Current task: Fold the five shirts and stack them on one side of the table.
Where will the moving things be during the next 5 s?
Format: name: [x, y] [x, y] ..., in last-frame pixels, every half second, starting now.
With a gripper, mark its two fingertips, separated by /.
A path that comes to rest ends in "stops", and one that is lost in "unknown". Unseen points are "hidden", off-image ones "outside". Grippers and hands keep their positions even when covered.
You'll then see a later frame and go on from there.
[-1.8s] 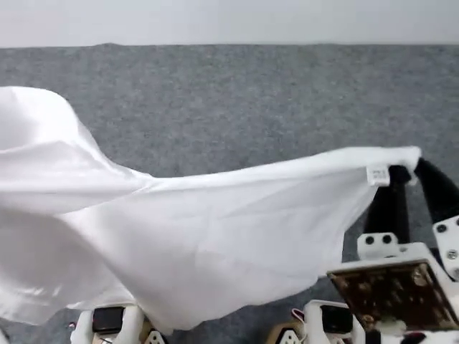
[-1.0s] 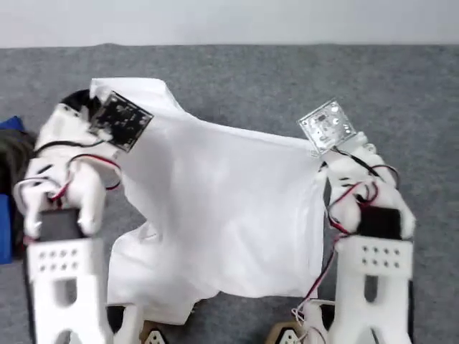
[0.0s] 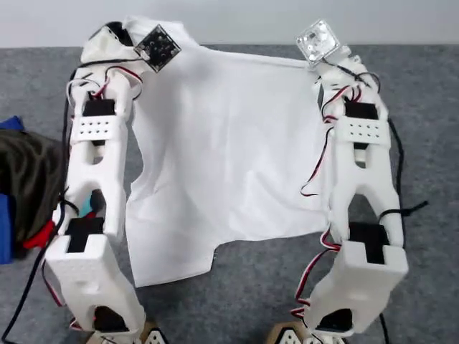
white printed T-shirt: [219, 148] [198, 117] [223, 154] [229, 169] [227, 174] [226, 175] [228, 162] [230, 148] [214, 140] [130, 152] [131, 161]
left gripper: [127, 27]/[120, 23] [102, 8]/[95, 5] [47, 2]/[21, 1] [109, 64]/[81, 70] [202, 142]/[179, 156] [269, 195]/[250, 214] [233, 147]/[219, 159] [197, 99]/[187, 103] [150, 59]/[142, 58] [55, 52]/[45, 51] [70, 33]/[60, 32]
right gripper: [317, 72]/[324, 68] [326, 75]/[333, 70] [347, 101]/[354, 97] [348, 126]/[355, 123] [344, 150]/[352, 147] [343, 166]/[350, 164] [349, 153]/[356, 151] [355, 141]/[363, 138] [366, 129]/[378, 125] [394, 121]/[425, 115] [394, 103]/[432, 98]

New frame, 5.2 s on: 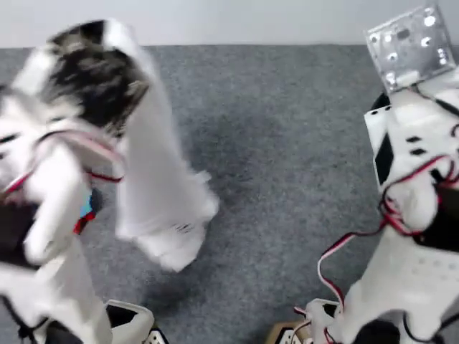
white printed T-shirt: [154, 165] [191, 161] [194, 171] [194, 171] [194, 171] [194, 171] [194, 171] [194, 171] [195, 169] [200, 164] [204, 158]
left gripper: [105, 23]/[97, 21] [164, 59]/[155, 54] [125, 72]/[148, 85] [4, 118]/[23, 133] outside outside outside outside outside outside [115, 158]/[127, 181]
right gripper: [386, 93]/[423, 90] [369, 115]/[402, 107] [312, 140]/[341, 133] [212, 202]/[231, 188] [147, 240]/[161, 221] [133, 241]/[147, 222] [137, 235]/[146, 224] [141, 231]/[145, 226] [158, 223]/[162, 219] [222, 187]/[227, 184] [285, 150]/[291, 149]

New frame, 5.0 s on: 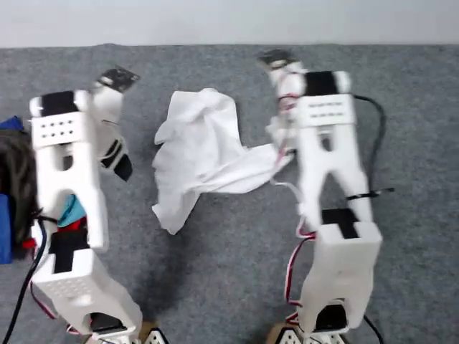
white printed T-shirt: [204, 158] [226, 160] [240, 162] [240, 161] [241, 149] [235, 120] [212, 125] [197, 190] [209, 187] [218, 181] [213, 164]
left gripper: [115, 158]/[127, 181] [161, 184]/[161, 210] [200, 208]/[191, 235] [205, 215]/[200, 231] [184, 178]/[180, 183] [108, 84]/[102, 87] [39, 23]/[18, 11] [0, 118]/[0, 128] [71, 85]/[68, 89] [127, 58]/[121, 57] [123, 53]/[118, 53]
right gripper: [285, 150]/[291, 149] [333, 153]/[339, 152] [360, 156]/[366, 156] [360, 156]/[366, 155] [364, 147]/[370, 146] [385, 111]/[393, 110] [416, 73]/[430, 77] [435, 118]/[453, 125] [386, 117]/[398, 119] [343, 111]/[350, 109] [321, 88]/[328, 85]

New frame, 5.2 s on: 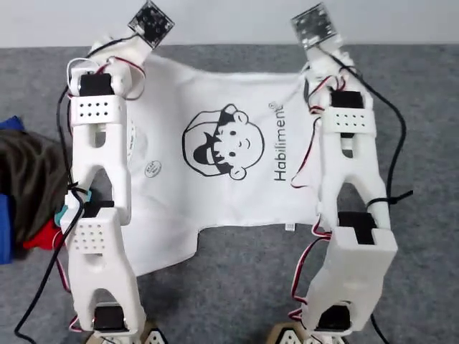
white printed T-shirt: [212, 158] [209, 182] [208, 192] [208, 196] [209, 196] [209, 196] [209, 196] [209, 196] [209, 196] [209, 196] [212, 193]
left gripper: [122, 52]/[116, 52] [133, 128]/[127, 138] [132, 171]/[124, 188] [144, 228]/[137, 251] [145, 231]/[138, 262] [134, 216]/[133, 240] [123, 202]/[128, 217] [119, 195]/[128, 206] [143, 223]/[144, 237] [166, 250]/[160, 269] [171, 240]/[164, 256]
right gripper: [313, 79]/[320, 76] [303, 144]/[310, 142] [306, 178]/[314, 175] [308, 183]/[319, 180] [314, 178]/[331, 176] [310, 176]/[328, 174] [306, 174]/[325, 173] [304, 172]/[324, 172] [313, 172]/[332, 173] [321, 172]/[340, 173] [323, 172]/[341, 173]

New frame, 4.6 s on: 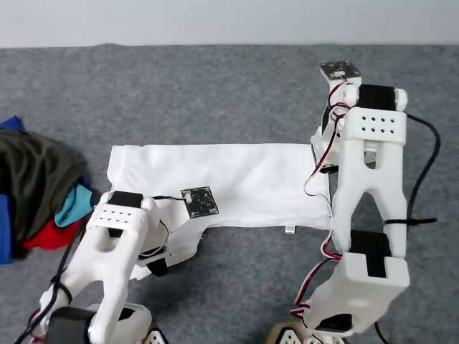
white printed T-shirt: [209, 196] [213, 192] [216, 188] [219, 183] stops
left gripper: [171, 256]/[164, 275] [171, 236]/[164, 251] [171, 215]/[165, 226] [171, 195]/[166, 201] [168, 177]/[164, 183] [170, 171]/[165, 176] [169, 157]/[165, 163] [157, 156]/[152, 162] [145, 156]/[139, 168] [116, 162]/[112, 178] [73, 173]/[73, 189]
right gripper: [323, 172]/[341, 173] [323, 172]/[341, 173] [323, 172]/[341, 173] [323, 172]/[341, 173] [323, 172]/[341, 173] [323, 172]/[341, 173] [323, 172]/[341, 173] [323, 172]/[341, 173] [323, 172]/[341, 173] [317, 175]/[339, 176] [309, 181]/[336, 181]

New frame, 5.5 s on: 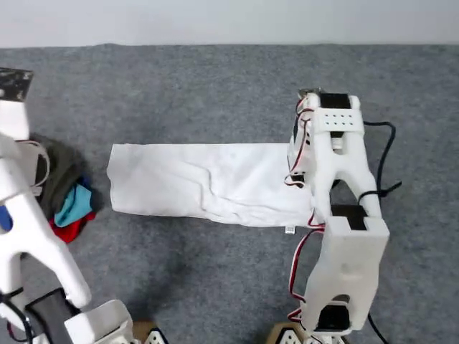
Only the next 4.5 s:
white printed T-shirt: [219, 183] [230, 185] [241, 186] [249, 188] [246, 188] [233, 186] [224, 183] [217, 181] stops
left gripper: [30, 183]/[34, 201] [29, 184]/[33, 202] [27, 185]/[31, 203] [29, 185]/[33, 203] [42, 180]/[46, 197] [47, 178]/[52, 195] stops
right gripper: [300, 186]/[333, 186] [313, 190]/[336, 190] [325, 194]/[340, 194] [330, 195]/[337, 194] [300, 183]/[307, 181] [250, 178]/[257, 175] [211, 176]/[217, 173] [182, 175]/[189, 171] [176, 175]/[195, 165] [222, 149]/[242, 142]

